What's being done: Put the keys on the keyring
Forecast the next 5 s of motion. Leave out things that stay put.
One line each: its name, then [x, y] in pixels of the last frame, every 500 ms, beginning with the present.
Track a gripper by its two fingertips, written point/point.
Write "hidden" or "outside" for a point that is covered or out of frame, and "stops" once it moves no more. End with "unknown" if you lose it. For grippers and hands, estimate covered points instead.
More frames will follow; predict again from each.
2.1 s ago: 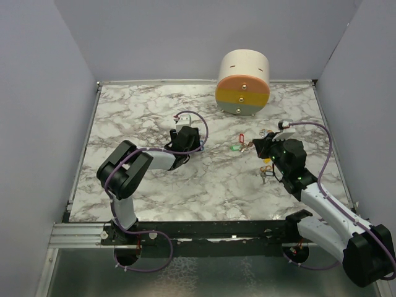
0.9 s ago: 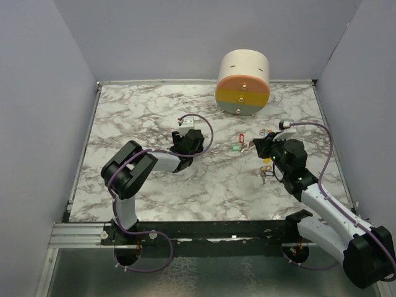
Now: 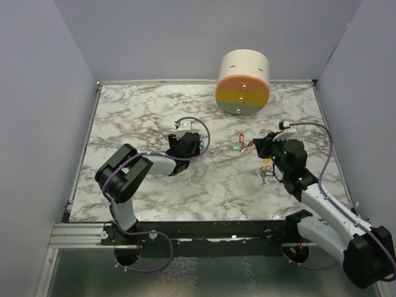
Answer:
red-tagged key: [249, 146] [249, 146] [249, 146] [249, 146] [249, 146] [249, 146] [248, 147] [246, 147] [245, 148] [240, 152] [235, 156]
robot's left gripper: [179, 146]/[194, 146] [179, 148]/[194, 149] [174, 150]/[190, 150] [178, 150]/[194, 152] [182, 150]/[195, 153] [187, 149]/[194, 151] [187, 150]/[195, 152] [190, 151]/[191, 151] [190, 152]/[191, 152] [218, 143]/[218, 143] [222, 147]/[223, 147]
robot's right gripper: [254, 139]/[255, 139] [254, 139]/[255, 139] [254, 139]/[255, 139] [254, 140]/[254, 140] [254, 140]/[254, 140] [254, 140]/[254, 140] [254, 140]/[254, 140] [254, 140]/[254, 140] [249, 143]/[250, 143] [238, 148]/[238, 148] [232, 152]/[232, 152]

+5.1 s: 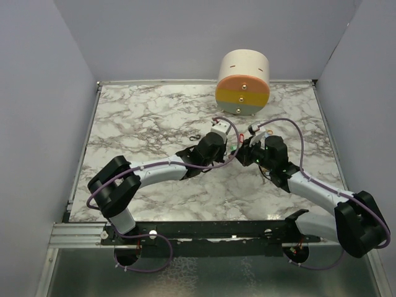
red-tagged key: [234, 157] [234, 157] [233, 158] [230, 157] [229, 157] [228, 157] [228, 158] [229, 158] [229, 160] [229, 161] [226, 152]
blue carabiner keyring: hidden hidden hidden hidden hidden hidden hidden hidden hidden [228, 160] [225, 151]
robot's left gripper: [224, 149]/[225, 149] [227, 151]/[228, 151] [227, 151]/[228, 152] [227, 151]/[227, 151] [227, 151]/[227, 151] [226, 149]/[226, 149] [226, 148]/[226, 148] [225, 148]/[226, 148] [215, 143]/[226, 147] [193, 138]/[215, 140] [188, 138]/[210, 140]

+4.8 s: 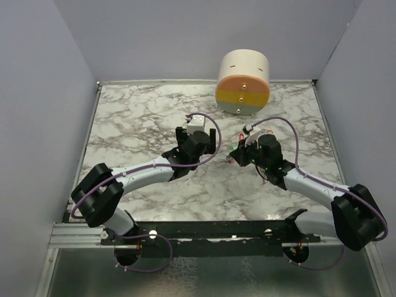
red-tagged key: [230, 159] [222, 140] [217, 132] stops
blue carabiner keyring: [228, 159] [220, 139] [214, 132] stops
green-tagged key: [238, 148] [238, 148] [238, 148] [238, 148] [238, 148] [238, 148] [238, 148] [238, 148] [243, 147] [248, 143] [247, 141]
robot's left gripper: [189, 138]/[211, 139] [186, 138]/[208, 139] [184, 138]/[206, 139] [183, 138]/[205, 139] [183, 139]/[205, 140] [183, 139]/[205, 140] [182, 139]/[204, 140] [183, 140]/[204, 141] [184, 145]/[205, 147] [189, 148]/[206, 149] [193, 147]/[206, 147]
robot's right gripper: [230, 153]/[230, 153] [220, 136]/[221, 136] [215, 127]/[222, 125] [228, 132]/[236, 132] [239, 145]/[244, 145] [240, 146]/[243, 146] [241, 146]/[243, 146] [241, 145]/[242, 145] [246, 141]/[247, 141] [249, 135]/[250, 135] [249, 135]/[250, 135]

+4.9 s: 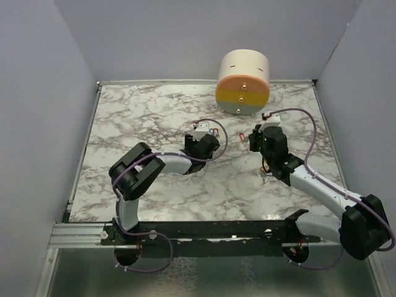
green-tagged key: [247, 140] [247, 141] [246, 142] [238, 146] stops
robot's left gripper: [192, 147]/[205, 148] [198, 145]/[205, 145] [202, 145]/[202, 145] [200, 143]/[200, 143] [193, 142]/[205, 145] [195, 141]/[206, 145] [198, 141]/[209, 144] [200, 142]/[210, 145] stops
robot's right gripper: [250, 135]/[250, 135] [249, 136]/[250, 136] [248, 136]/[249, 136] [240, 141]/[240, 141] stops

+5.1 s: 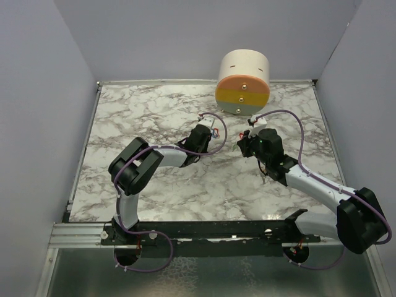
green-tagged key: [236, 147] [236, 146] [234, 148] [227, 151] [225, 151] [225, 150] [225, 149] [225, 149] [225, 149] [228, 148] [230, 147]
robot's left gripper: [203, 142]/[204, 143] [202, 143]/[203, 143] [203, 140]/[204, 141] [209, 145]/[209, 145] [215, 146]/[215, 147] [216, 147]/[217, 147] [218, 148]/[218, 148] [218, 147]/[219, 147] [219, 148]/[219, 148] [221, 149]/[221, 149] [215, 146]/[228, 151]
robot's right gripper: [238, 142]/[238, 142] [237, 143]/[237, 142] [233, 143]/[234, 143] [228, 147]/[228, 147] [224, 149]/[224, 149] [223, 149]/[223, 149] [223, 149]/[223, 148] [223, 148]/[223, 148] [224, 147]/[224, 147] [227, 146]/[228, 145] [232, 143]/[232, 143]

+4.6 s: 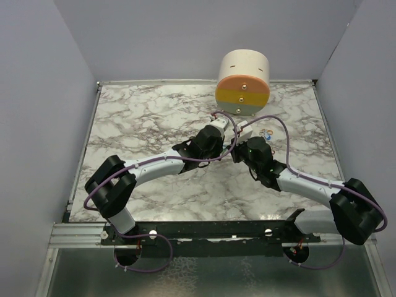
green-tagged key: [228, 148] [231, 146] [229, 148] [225, 148] [221, 151] stops
teal carabiner keyring: [225, 148] [228, 148] [227, 149] [223, 148] [218, 151] [218, 154] stops
robot's left gripper: [221, 149]/[222, 149] [213, 143]/[227, 148] [190, 139]/[211, 141] [185, 140]/[205, 141] [183, 140]/[202, 141] stops
robot's right gripper: [228, 146]/[228, 145] [233, 142]/[233, 142] [231, 145]/[231, 145] [226, 148]/[226, 148] [220, 146]/[221, 145] [223, 143]/[236, 141] [239, 139]/[252, 140] [241, 141]/[251, 142] [241, 141]/[245, 141] [244, 142]/[244, 142] [246, 139]/[246, 139]

